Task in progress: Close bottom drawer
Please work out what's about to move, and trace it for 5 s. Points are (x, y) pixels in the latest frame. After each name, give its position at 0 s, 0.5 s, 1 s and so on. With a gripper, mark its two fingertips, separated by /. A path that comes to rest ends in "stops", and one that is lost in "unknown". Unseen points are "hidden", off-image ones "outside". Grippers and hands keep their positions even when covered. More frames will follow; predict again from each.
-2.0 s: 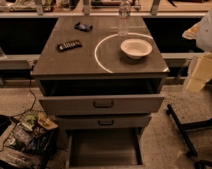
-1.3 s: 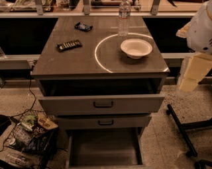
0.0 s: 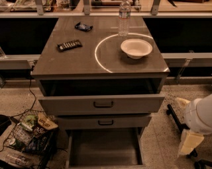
robot gripper with yellow fingers: (176, 99)/(180, 156) (168, 117)/(171, 166) (166, 122)/(168, 168) (165, 124)/(167, 168) (165, 135)/(169, 168) (164, 152)/(169, 168) (163, 166)/(170, 168) outside outside outside outside

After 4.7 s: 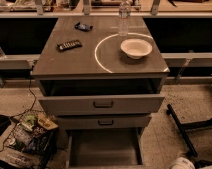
grey drawer with black handle: (105, 150) (105, 150) (105, 150) (105, 150) (105, 150) (105, 150) (105, 148) (105, 146) (105, 143) (105, 139) (104, 135)
robot gripper with yellow fingers: outside outside outside outside outside outside outside outside outside (119, 160)/(125, 166) (118, 154)/(123, 161)

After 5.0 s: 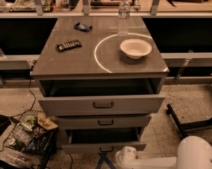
grey drawer with black handle: (104, 135) (104, 134) (104, 133) (104, 132) (104, 132) (104, 132) (104, 132) (104, 132) (104, 132) (104, 130) (104, 129)
robot gripper with yellow fingers: (118, 154)/(123, 161) (117, 151)/(122, 158) (116, 148)/(121, 154) (115, 146)/(120, 152) (115, 146)/(120, 152) (115, 146)/(120, 152) (116, 148)/(120, 155) (117, 151)/(121, 158) (117, 152)/(122, 159) (117, 147)/(122, 153) (117, 141)/(121, 147)

